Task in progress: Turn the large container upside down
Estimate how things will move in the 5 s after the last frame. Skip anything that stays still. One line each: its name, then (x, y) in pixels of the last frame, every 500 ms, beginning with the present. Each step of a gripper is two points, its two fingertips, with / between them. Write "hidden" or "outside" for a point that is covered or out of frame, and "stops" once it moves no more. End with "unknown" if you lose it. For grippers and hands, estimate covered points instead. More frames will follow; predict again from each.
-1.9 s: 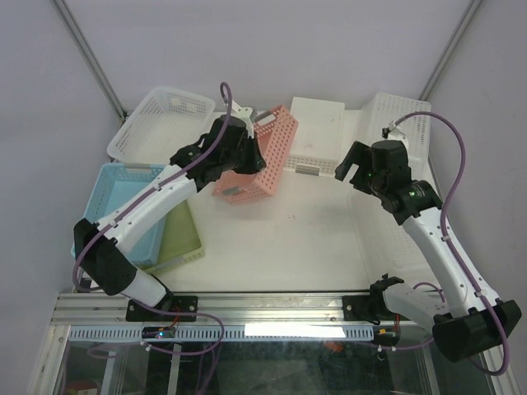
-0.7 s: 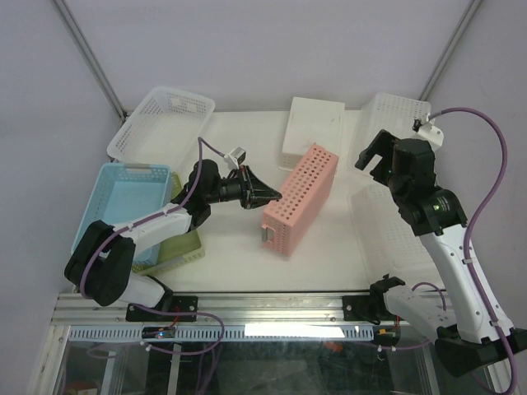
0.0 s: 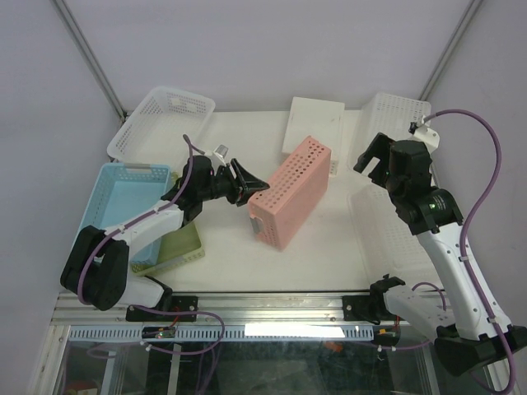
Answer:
pink perforated basket: (290, 193) (293, 202) (298, 215) (317, 220) stops
large white perforated basket: (161, 130) (161, 130) (161, 130) (161, 130) (161, 130) (162, 130) (175, 132) (211, 137) (242, 137) (247, 136) (240, 142)
small white basket: (313, 136) (313, 135) (313, 134) (313, 134) (313, 134) (313, 134) (313, 134) (313, 134) (317, 135) (325, 137) (325, 137)
robot's left gripper: (263, 194)/(268, 186) (241, 211)/(259, 198) (242, 198)/(263, 188) (278, 209)/(299, 205) (205, 141)/(235, 140) (183, 145)/(210, 146) (204, 145)/(212, 146) (232, 147)/(235, 147) (249, 114)/(251, 113) (230, 115)/(231, 114) (201, 124)/(217, 111)

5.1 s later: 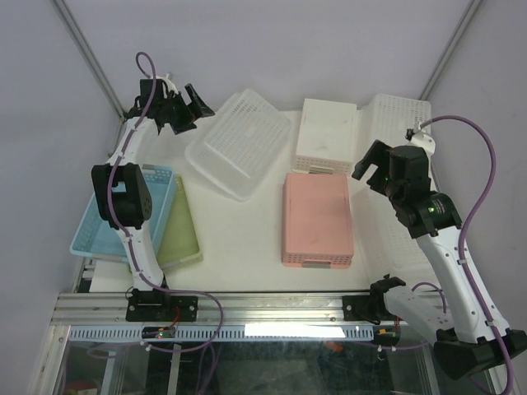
large white perforated basket: (240, 143) (243, 149) (242, 148) (234, 141) (216, 139) (201, 141) stops
blue perforated basket: (122, 212) (122, 212) (122, 212) (122, 212) (122, 212) (122, 212) (122, 212) (124, 214) (132, 222) (163, 170) (236, 151)
robot's left gripper: (196, 126)/(214, 113) (184, 120)/(211, 114) (247, 174)/(276, 180) (249, 182)/(276, 189) (216, 161)/(243, 158) (202, 160)/(231, 154) (158, 200)/(190, 190) (156, 214)/(171, 209) (163, 201)/(164, 201) (166, 150)/(167, 149) (226, 137)/(227, 136)
robot's right gripper: (359, 165)/(387, 179) (356, 164)/(385, 177) (345, 162)/(372, 175) (345, 161)/(372, 174) (351, 163)/(378, 176) (348, 163)/(375, 176) (340, 162)/(366, 174) (338, 161)/(364, 173) (340, 162)/(366, 173) (341, 162)/(368, 174) (353, 156)/(381, 169)

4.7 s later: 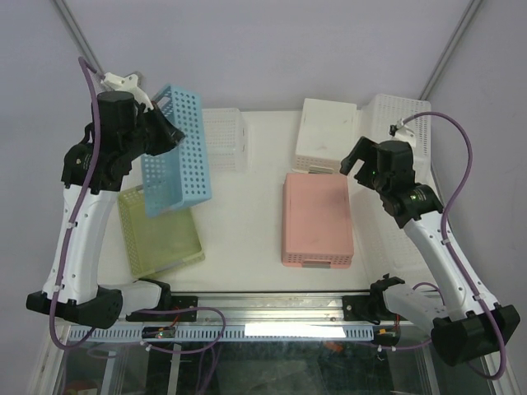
large white perforated basket: (202, 141) (202, 141) (202, 141) (202, 141) (202, 141) (202, 141) (202, 141) (202, 141) (202, 141) (192, 140) (174, 138)
blue perforated basket: (175, 151) (240, 164) (251, 199) (246, 214) (237, 215) (232, 212) (242, 223) stops
robot's left gripper: (183, 135)/(184, 135) (238, 152)/(239, 152) (243, 180)/(243, 180) (237, 191)/(237, 191) (223, 199)/(223, 193) (207, 199)/(213, 191) (195, 213)/(204, 204) (189, 205)/(205, 197) (231, 143)/(250, 138) (249, 138)/(268, 136) (213, 150)/(232, 144)
robot's right gripper: (344, 161)/(371, 173) (358, 155)/(387, 168) (357, 152)/(385, 165) (353, 153)/(381, 165) (353, 153)/(381, 165) (351, 153)/(379, 166) (349, 154)/(377, 166) (339, 154)/(366, 165) (317, 160)/(342, 169) (292, 192)/(318, 191) (239, 269)/(256, 247)

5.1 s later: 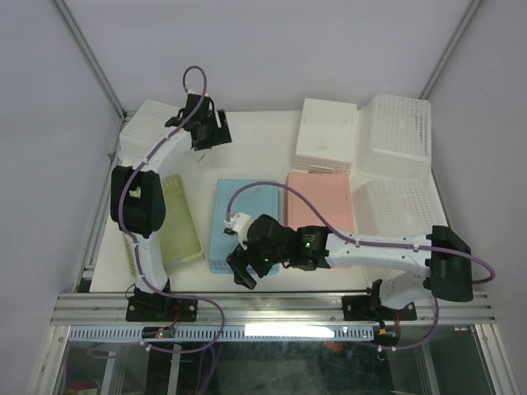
blue perforated basket: (245, 225) (247, 207) (250, 173) (254, 146) (254, 139) stops
green perforated basket: (161, 226) (161, 226) (161, 226) (161, 226) (161, 226) (161, 226) (162, 226) (168, 225) (201, 214) (245, 202) (249, 216)
robot's left gripper: (211, 146)/(230, 140) (191, 110)/(215, 102) (176, 130)/(202, 121) (175, 156)/(201, 147) (173, 198)/(199, 187) (176, 217)/(199, 206) (191, 212)/(195, 210) (194, 212)/(194, 211) (215, 194)/(215, 193) (241, 185)/(241, 184) (241, 196)/(241, 195)
robot's right gripper: (236, 279)/(250, 258) (234, 276)/(239, 268) (238, 216)/(245, 212) (243, 178)/(250, 175) (242, 169)/(250, 167) (236, 169)/(250, 166) (256, 172)/(275, 168) (292, 160)/(315, 159) (313, 151)/(338, 152) (319, 149)/(345, 150) (319, 149)/(346, 150)

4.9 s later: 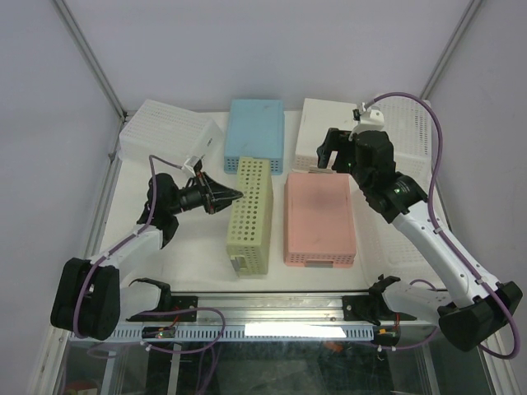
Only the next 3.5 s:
green perforated basket: (250, 216) (243, 217) (247, 222) (238, 227) stops
robot's left gripper: (242, 194)/(242, 193) (223, 198)/(223, 198) (211, 217)/(218, 205) (172, 197)/(194, 182) (142, 174)/(169, 158) (136, 169)/(163, 154) stops
robot's right gripper: (319, 149)/(346, 150) (321, 148)/(347, 149) (321, 149)/(347, 151) (311, 156)/(338, 156) (302, 154)/(331, 159) (317, 151)/(345, 159) (326, 147)/(353, 155) (327, 145)/(354, 153)

